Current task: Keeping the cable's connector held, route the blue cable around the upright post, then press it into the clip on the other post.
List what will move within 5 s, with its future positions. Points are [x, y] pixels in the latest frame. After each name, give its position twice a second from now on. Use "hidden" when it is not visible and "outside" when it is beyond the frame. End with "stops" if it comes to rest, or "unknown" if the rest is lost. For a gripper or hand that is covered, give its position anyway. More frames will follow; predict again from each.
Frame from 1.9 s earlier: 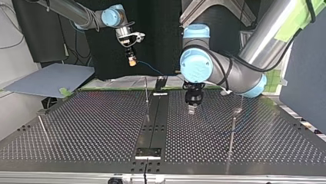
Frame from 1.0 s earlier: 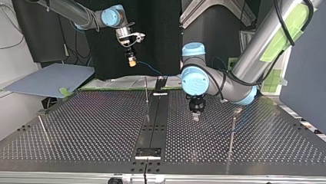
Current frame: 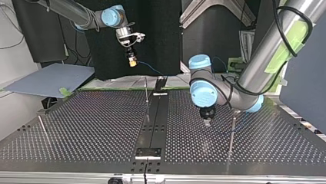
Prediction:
robot's left gripper: [209, 120] [207, 122] [212, 125] [210, 123] [207, 114] [206, 107] [204, 100] [204, 99] [200, 92] [196, 88] [190, 85]

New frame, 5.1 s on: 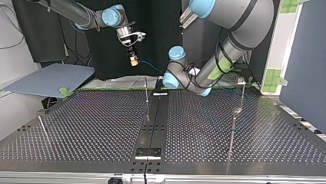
robot's left gripper: [189, 84] [190, 79] [185, 78] [180, 77] [174, 72] [167, 76] [162, 79] [159, 81] [162, 80] [158, 78] [155, 79]
robot's right gripper: [135, 62] [135, 62] [135, 62] [134, 62] [132, 63] [126, 64] [120, 65] stops

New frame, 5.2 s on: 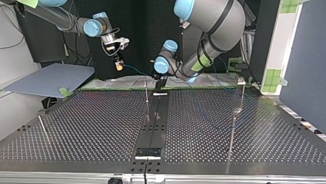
robot's right gripper: [120, 66] [120, 66] [119, 66] [115, 66] [115, 66] [116, 65] [115, 69] [115, 70] stops

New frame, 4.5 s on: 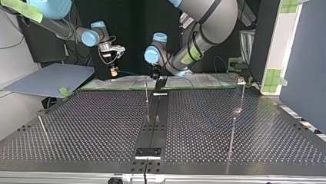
blue cable with connector: [197, 96] [197, 96] [197, 97] [196, 97] [196, 97] [197, 97] [195, 97] [194, 97] [192, 97] stops
robot's left gripper: [154, 81] [155, 80] [156, 80] [153, 77] [152, 81] [151, 82] [156, 87] [158, 85] [157, 87] [159, 92] [162, 93]
robot's right gripper: [115, 72] [115, 72] [115, 73] [116, 72] [115, 73] [115, 74] [115, 76] [115, 77] [114, 78] [112, 81] [109, 83]

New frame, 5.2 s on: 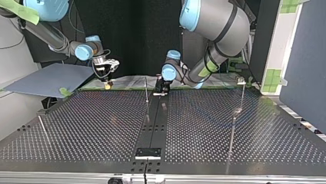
blue cable with connector: [190, 99] [189, 99] [187, 96] [184, 91] [177, 84] [172, 80] [170, 79] stops
robot's left gripper: [162, 94] [162, 96] [162, 93] [162, 88] [158, 81] [157, 79] [155, 76] [150, 77] [150, 77] [151, 77] [155, 77]

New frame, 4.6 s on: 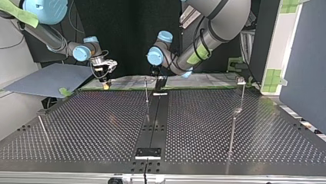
robot's left gripper: [152, 77] [155, 76] [151, 76] [156, 74] [156, 75] [157, 77] [162, 76] [157, 74] [156, 79] [153, 81] [159, 84]

